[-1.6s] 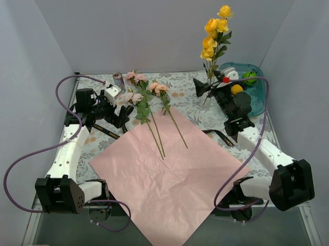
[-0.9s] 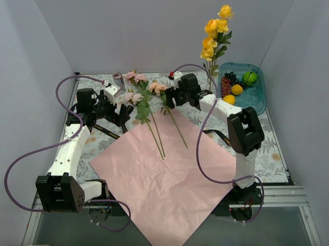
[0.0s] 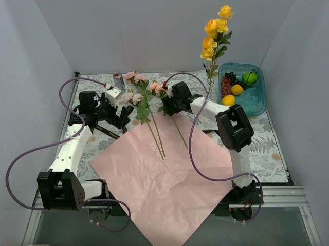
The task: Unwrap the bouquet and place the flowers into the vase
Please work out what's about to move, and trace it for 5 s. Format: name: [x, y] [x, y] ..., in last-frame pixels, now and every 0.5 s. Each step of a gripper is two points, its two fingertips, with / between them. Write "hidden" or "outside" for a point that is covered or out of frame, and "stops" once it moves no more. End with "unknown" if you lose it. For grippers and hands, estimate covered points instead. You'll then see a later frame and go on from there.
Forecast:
peach rose stem: [165, 104] [165, 103] [164, 96] [175, 64] [207, 29] [230, 28] [231, 28] [225, 28] stops
robot's right gripper: [167, 113]/[175, 108] [169, 114]/[173, 111] [170, 112]/[170, 112] [170, 76]/[170, 76] [206, 33]/[206, 33] [231, 37]/[231, 37] [225, 39]/[225, 39] [218, 42]/[218, 42] stops

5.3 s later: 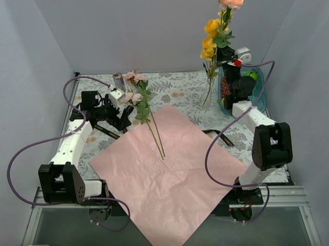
peach rose stem: [225, 28] [222, 31] [219, 34] [220, 37] [221, 36] [222, 37] [223, 41] [223, 47] [223, 54] stops
yellow rose stems: [215, 46] [213, 47] [210, 47] [203, 50] stops
robot's left gripper: [120, 113]/[131, 123] [120, 112]/[131, 123] [120, 112]/[131, 123] [120, 109]/[131, 119] [120, 109]/[131, 119] [120, 109]/[131, 120] [120, 109]/[132, 120] [120, 108]/[132, 119] [120, 105]/[132, 114] [119, 104]/[132, 112] [115, 104]/[128, 112]
robot's right gripper: [219, 39]/[219, 39] [217, 38]/[217, 38] [215, 50]/[215, 50] [217, 54]/[217, 54] [219, 50]/[219, 50] [215, 55]/[222, 55] [212, 66]/[227, 65] [209, 67]/[227, 64] [166, 94]/[182, 83] [146, 97]/[158, 88] [152, 107]/[160, 101]

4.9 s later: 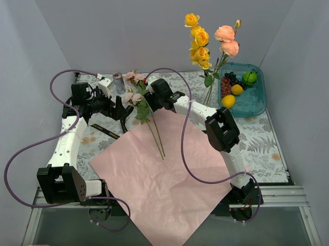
pink rose stem: [145, 100] [145, 100] [145, 100] [145, 100] [145, 100] [145, 100] [149, 78] [165, 42] [208, 26] [227, 27] [228, 28]
robot's right gripper: [152, 106]/[160, 100] [153, 112]/[160, 107] [153, 111]/[161, 107] [151, 107]/[159, 102] [149, 109]/[156, 104] [150, 112]/[154, 110] [158, 107]/[158, 107] [168, 58]/[168, 58] [195, 43]/[195, 43] [231, 33]/[231, 33] [224, 37]/[224, 37]

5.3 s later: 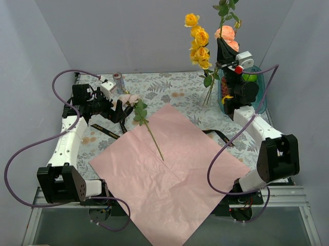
robot's right gripper: [220, 37]/[220, 37] [219, 33]/[219, 33] [217, 31]/[217, 31] [214, 35]/[214, 35] [218, 32]/[218, 32] stops

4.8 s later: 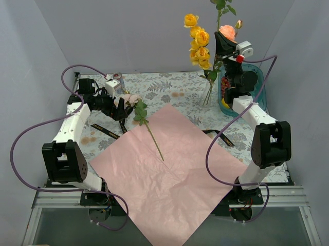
pink rose stem: [219, 26] [220, 30] [219, 34] [235, 31] [228, 29] [225, 32] [222, 35] [219, 38] [212, 41] [215, 43] [213, 41]
robot's left gripper: [116, 108]/[128, 116] [116, 108]/[128, 115] [116, 107]/[128, 115] [116, 104]/[127, 113] [115, 103]/[127, 112] [115, 102]/[127, 111] [115, 100]/[127, 109] [117, 98]/[129, 106] [108, 97]/[121, 101] [104, 96]/[118, 101] [103, 96]/[117, 102]
robot's right gripper: [218, 31]/[218, 31] [219, 36]/[219, 36] [217, 42]/[217, 42] [226, 35]/[228, 35] [220, 33]/[223, 33] [214, 34]/[227, 32] [208, 45]/[228, 42] [190, 95]/[207, 90] [150, 124]/[163, 115] [138, 136]/[146, 128] [139, 122]/[146, 115]

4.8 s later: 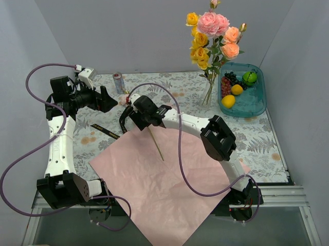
pale pink rose stem: [141, 117] [141, 117] [141, 116] [152, 97] [232, 41] [227, 23] [214, 30] [209, 32] [205, 32] [204, 33] [205, 36]
robot's right gripper: [139, 125]/[147, 118] [142, 125]/[148, 120] [145, 127]/[147, 125] [151, 108]/[151, 108] [195, 50]/[195, 50] [222, 41]/[222, 41] [221, 52]/[221, 52] [208, 56]/[208, 56] [207, 50]/[207, 50] [210, 50]/[210, 50] [210, 54]/[210, 54]

